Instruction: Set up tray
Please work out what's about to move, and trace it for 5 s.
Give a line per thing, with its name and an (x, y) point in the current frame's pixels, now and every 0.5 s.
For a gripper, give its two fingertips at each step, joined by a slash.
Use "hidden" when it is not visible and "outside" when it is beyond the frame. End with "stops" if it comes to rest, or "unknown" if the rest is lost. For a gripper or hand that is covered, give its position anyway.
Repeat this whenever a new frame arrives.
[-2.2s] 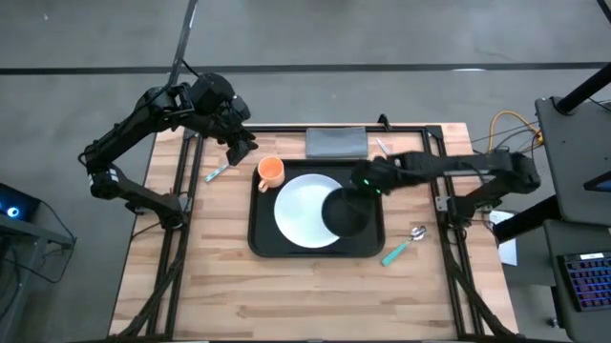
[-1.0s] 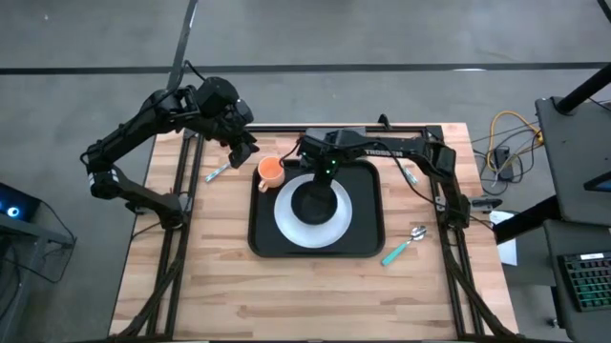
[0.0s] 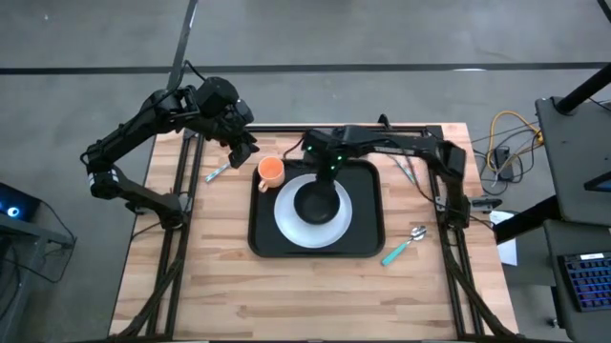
robot's left gripper: (256, 141)/(259, 149) (256, 145)/(259, 153) (264, 140)/(267, 147) (266, 138)/(268, 146) (265, 139)/(268, 146) (265, 139)/(268, 146) (265, 139)/(268, 146) (265, 139)/(268, 147) (274, 140)/(277, 147) (272, 106)/(278, 111) (299, 119)/(304, 121)
robot's right gripper: (320, 180)/(320, 176) (338, 145)/(341, 140) (329, 137)/(331, 132) (311, 126)/(315, 122) (311, 134)/(316, 131) (307, 140)/(315, 137) (305, 147)/(312, 144) (307, 151)/(314, 149) (336, 146)/(342, 141) (355, 132)/(360, 127) (377, 138)/(383, 134)

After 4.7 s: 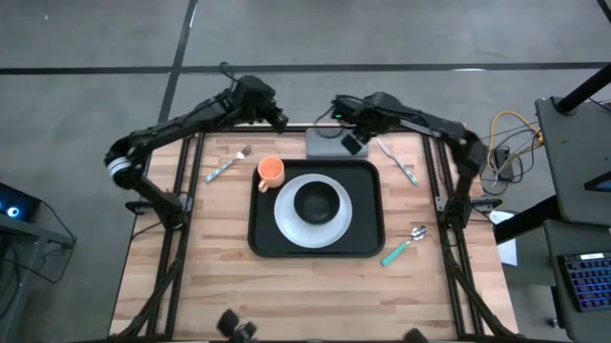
robot's left gripper: (275, 105)/(281, 109) (299, 116)/(305, 117) (301, 126)/(307, 126) (302, 136)/(308, 136) (300, 146)/(306, 146) (298, 145)/(310, 143) (300, 148)/(311, 145) (306, 148)/(317, 145) (309, 152)/(315, 150) (310, 155)/(310, 155) (316, 141)/(316, 141)
robot's right gripper: (367, 133)/(372, 128) (376, 141)/(381, 137) (376, 142)/(383, 135) (378, 140)/(386, 133) (378, 140)/(386, 133) (378, 140)/(386, 133) (376, 142)/(384, 134) (375, 142)/(383, 134) (373, 138)/(381, 131) stops

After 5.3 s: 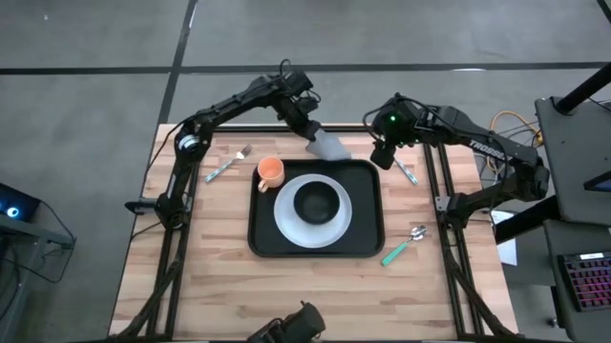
gray napkin: (328, 145) (316, 144) (300, 154) (301, 160) (303, 167) (305, 174) (307, 181) (308, 184) (308, 185) (330, 184) (347, 208)
robot's left gripper: (314, 141)/(314, 141) (309, 128)/(309, 128) (290, 145)/(290, 145) (289, 143)/(289, 143) (295, 158)/(295, 158) (297, 158)/(297, 158) (298, 163)/(298, 163) (298, 163)/(298, 163) (298, 162)/(298, 162) (282, 135)/(281, 146) (269, 129)/(270, 142)
robot's right gripper: (374, 143)/(379, 134) (372, 139)/(376, 131) (351, 150)/(353, 141) (334, 150)/(335, 141) (330, 161)/(328, 145) (318, 167)/(314, 146) (312, 172)/(309, 153) (310, 170)/(308, 159) (310, 164)/(310, 164) (334, 170)/(334, 170) (364, 212)/(364, 212)

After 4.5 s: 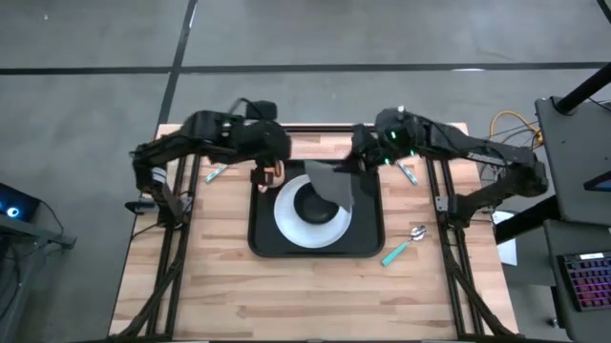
gray napkin: (330, 184) (347, 208) (364, 232) (375, 245) (379, 255) (373, 257) (370, 241) (369, 221) (366, 212) (365, 207) (365, 204)
robot's left gripper: (282, 135)/(281, 146) (269, 129)/(270, 142) (270, 130)/(271, 143) (270, 130)/(271, 143) (270, 130)/(271, 143) (272, 131)/(273, 144) (276, 135)/(277, 147) stops
robot's right gripper: (334, 170)/(334, 170) (364, 212)/(364, 212) (389, 226)/(389, 226) (379, 234)/(379, 234) (385, 242)/(385, 242) (378, 247)/(378, 247) (378, 218)/(378, 218) (376, 194)/(376, 194) (370, 180)/(370, 180) (359, 174)/(359, 174) (368, 176)/(368, 176)

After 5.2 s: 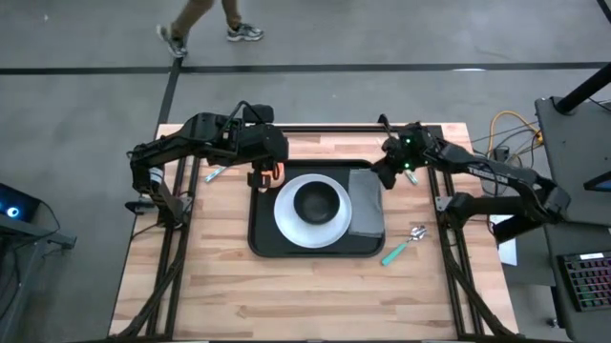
robot's left gripper: (276, 138)/(276, 150) (276, 138)/(276, 151) (276, 138)/(276, 150) (276, 138)/(276, 150) (274, 137)/(275, 149) (274, 136)/(274, 149) (274, 136)/(274, 149) (273, 136)/(274, 149) (273, 137)/(274, 149) (226, 127)/(232, 137) (212, 153)/(218, 161)
robot's right gripper: (370, 169)/(372, 166) (374, 193)/(377, 188) (367, 210)/(367, 210) (357, 225)/(357, 224) (352, 235)/(352, 235) (355, 225)/(355, 225) (357, 186)/(357, 186) (354, 187)/(354, 187) (350, 184)/(350, 184) (356, 186)/(357, 183) (358, 200)/(360, 190)

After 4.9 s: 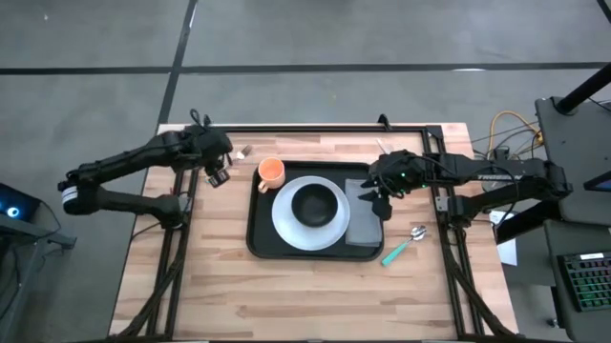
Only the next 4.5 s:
fork with teal handle: (228, 164) (228, 164) (228, 164) (228, 164) (228, 164) (229, 161) (232, 147) (236, 133) (272, 141) (298, 149)
robot's left gripper: (213, 150)/(218, 158) (216, 160)/(222, 168) (213, 162)/(223, 173) (216, 158)/(225, 169) (216, 164)/(224, 175) (218, 168)/(223, 174) (220, 159)/(221, 159) (232, 142)/(232, 143) (263, 141)/(263, 141) (303, 148)/(304, 149)
robot's right gripper: (358, 197)/(360, 188) (358, 213)/(359, 202) (354, 219)/(353, 208) (354, 224)/(353, 212) (355, 226)/(353, 215) (354, 226)/(352, 214) (350, 219)/(349, 207) (341, 194)/(344, 181) (332, 163)/(337, 153) (317, 159)/(323, 150)

